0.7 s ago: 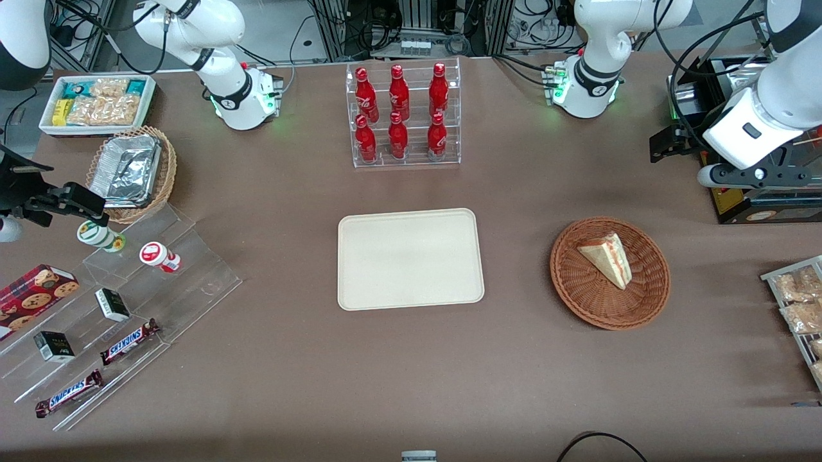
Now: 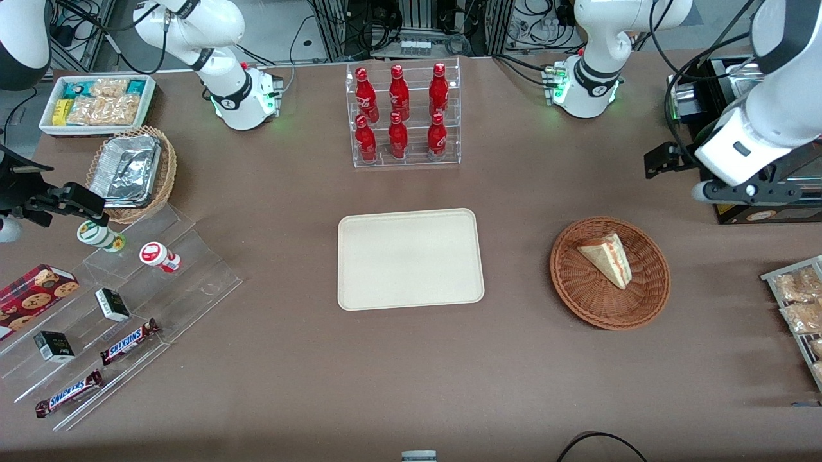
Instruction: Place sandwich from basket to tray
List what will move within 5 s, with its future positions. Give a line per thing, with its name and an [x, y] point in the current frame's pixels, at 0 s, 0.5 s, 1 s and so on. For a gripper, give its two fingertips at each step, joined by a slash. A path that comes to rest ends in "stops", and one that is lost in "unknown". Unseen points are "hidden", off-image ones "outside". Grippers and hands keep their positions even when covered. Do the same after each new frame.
triangular sandwich: [608, 259] [608, 259] [608, 259] [608, 259] [608, 259] [608, 259] [608, 259] [608, 259] [609, 258] [609, 253] [557, 248]
gripper: [650, 174]/[700, 175] [637, 209]/[681, 209] [629, 228]/[669, 226] [623, 242]/[659, 231] [608, 259]/[635, 238] [603, 253]/[629, 232] [598, 257]/[624, 235] [596, 256]/[620, 237] [602, 248]/[609, 242] [612, 239]/[617, 235] [554, 227]/[560, 226]

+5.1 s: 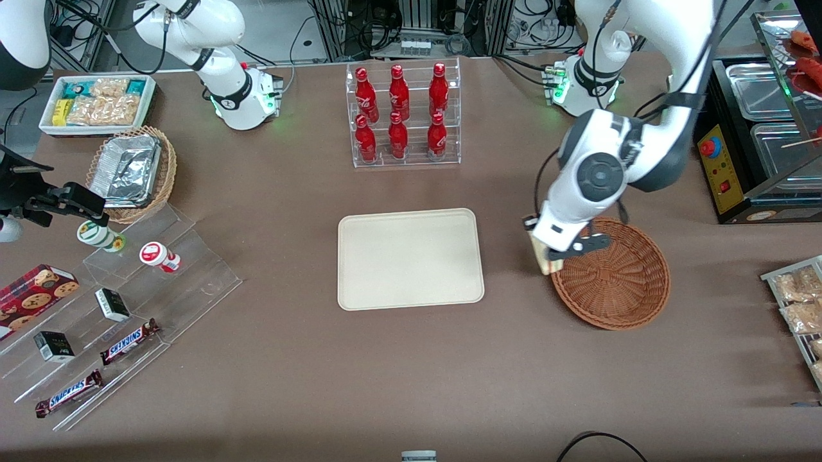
triangular sandwich: [546, 248] [479, 248] [439, 252] [426, 256] [421, 260] stops
gripper: [540, 226]/[546, 224] [475, 224]/[481, 224] [434, 232]/[440, 232] [418, 243]/[423, 242] [416, 248]/[421, 247] [409, 249]/[423, 246] [398, 247]/[432, 238] [409, 242]/[446, 235] [449, 244]/[490, 236] [526, 237]/[569, 232] [579, 210]/[625, 210]

